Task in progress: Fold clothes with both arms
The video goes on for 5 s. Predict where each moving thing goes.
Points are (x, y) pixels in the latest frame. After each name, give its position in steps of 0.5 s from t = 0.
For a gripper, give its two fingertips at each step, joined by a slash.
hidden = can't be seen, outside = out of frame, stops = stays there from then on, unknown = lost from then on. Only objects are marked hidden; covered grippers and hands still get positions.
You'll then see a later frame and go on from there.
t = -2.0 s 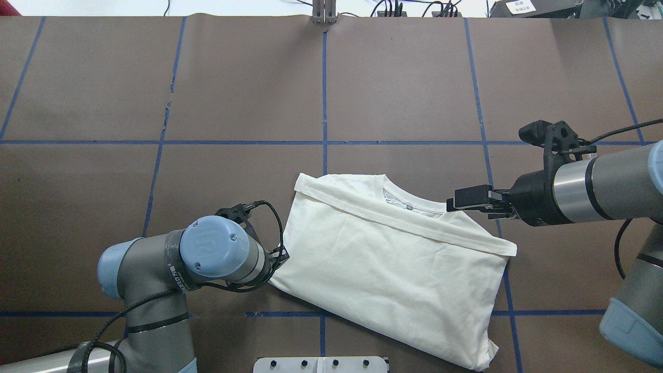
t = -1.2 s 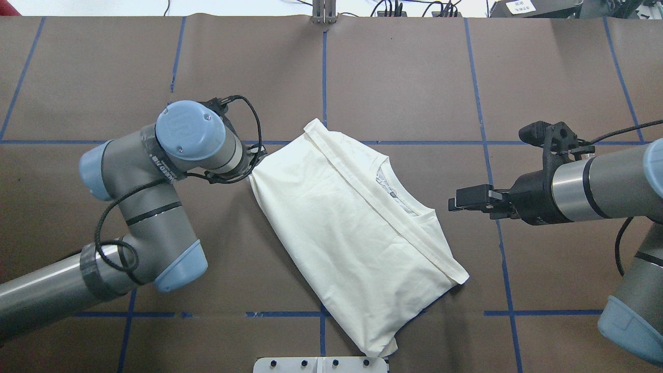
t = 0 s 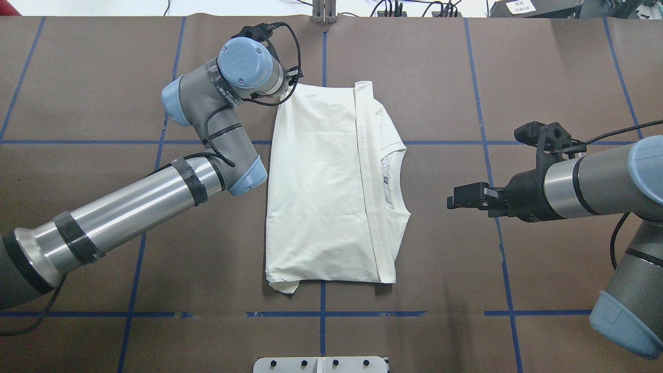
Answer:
robot's left gripper: (281, 88)/(284, 86) (252, 70)/(278, 59) (217, 99)/(256, 85) (207, 148)/(252, 135) (201, 161)/(245, 149) (201, 163)/(246, 151) (205, 166)/(249, 154) (210, 169)/(255, 157) stops
robot's right gripper: (448, 203)/(486, 211) (438, 198)/(476, 206) (407, 208)/(450, 210) (371, 244)/(413, 240) (363, 259)/(403, 253) (373, 260)/(412, 254) (388, 250)/(427, 243) (421, 236)/(459, 227) (408, 212)/(449, 204) (369, 195)/(408, 188) (376, 204)/(413, 197)

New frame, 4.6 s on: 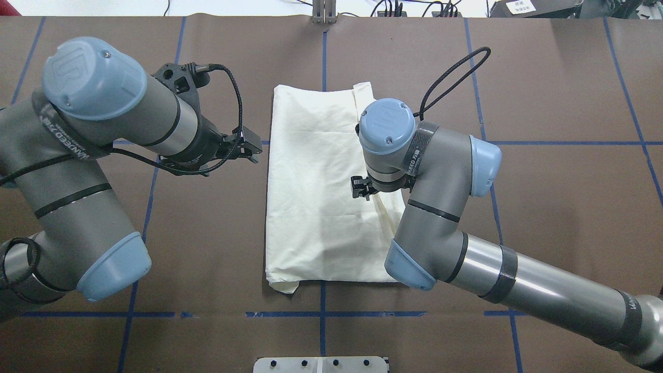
robot's left gripper: (210, 170)/(254, 159) (211, 171)/(255, 160) (213, 171)/(257, 159) (218, 176)/(263, 164) (229, 198)/(273, 184) (261, 275)/(301, 256) (261, 285)/(296, 267) (261, 284)/(293, 267) (271, 278)/(285, 271) (280, 271)/(282, 270) (282, 270)/(285, 269)
robot's right gripper: (370, 197)/(408, 190) (378, 206)/(415, 198) (389, 201)/(426, 194) (429, 178)/(467, 169) (407, 162)/(446, 155) (399, 167)/(439, 165) (400, 168)/(441, 167) (400, 168)/(441, 167) (400, 168)/(441, 167) (400, 171)/(441, 171) (384, 204)/(425, 212)

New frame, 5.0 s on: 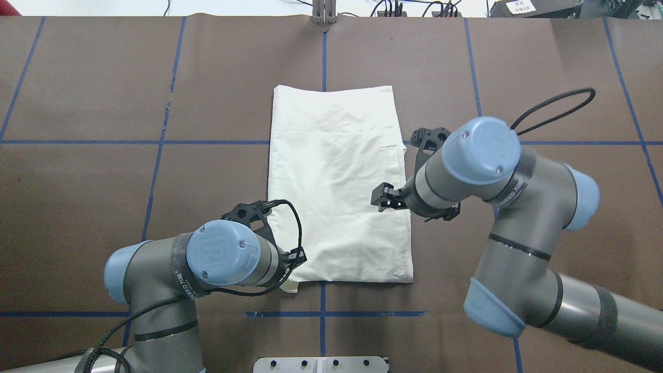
white T-shirt: (338, 187) (338, 187) (338, 187) (338, 187) (338, 187) (338, 187) (338, 189) (336, 192) (333, 219) (333, 207) (335, 181)
robot's left gripper: (282, 270)/(285, 269) (283, 266)/(285, 265) (284, 266)/(287, 265) (284, 265)/(287, 264) (284, 265)/(287, 264) (284, 264)/(286, 263) (284, 264)/(286, 263) (274, 271)/(277, 270) (268, 306)/(271, 305) (265, 266)/(267, 265) (276, 166)/(278, 165)
robot's right gripper: (381, 210)/(422, 219) (364, 251)/(401, 269) (375, 259)/(411, 278) (378, 262)/(414, 281) (381, 265)/(406, 278) (385, 267)/(397, 273) (385, 264)/(387, 265) (380, 268)/(383, 269) (378, 291)/(381, 293) (378, 239)/(380, 240) (372, 159)/(375, 161)

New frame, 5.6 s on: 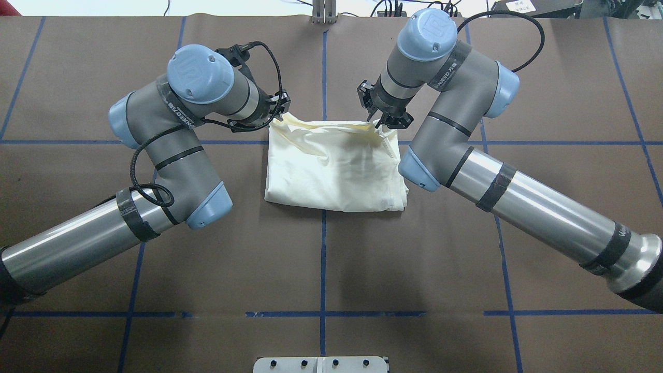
robot's left gripper: (269, 124)/(279, 119) (259, 122)/(292, 107) (260, 156)/(290, 138) (273, 183)/(303, 166) (278, 211)/(308, 196) (256, 222)/(287, 209) (142, 158)/(177, 154) outside/(16, 102) outside outside outside
robot's right gripper: (371, 120)/(378, 125) (373, 92)/(400, 113) (407, 72)/(440, 91) (425, 66)/(459, 82) (424, 63)/(458, 79) (426, 61)/(461, 76) (491, 65)/(530, 71) (618, 107)/(660, 101) outside outside outside

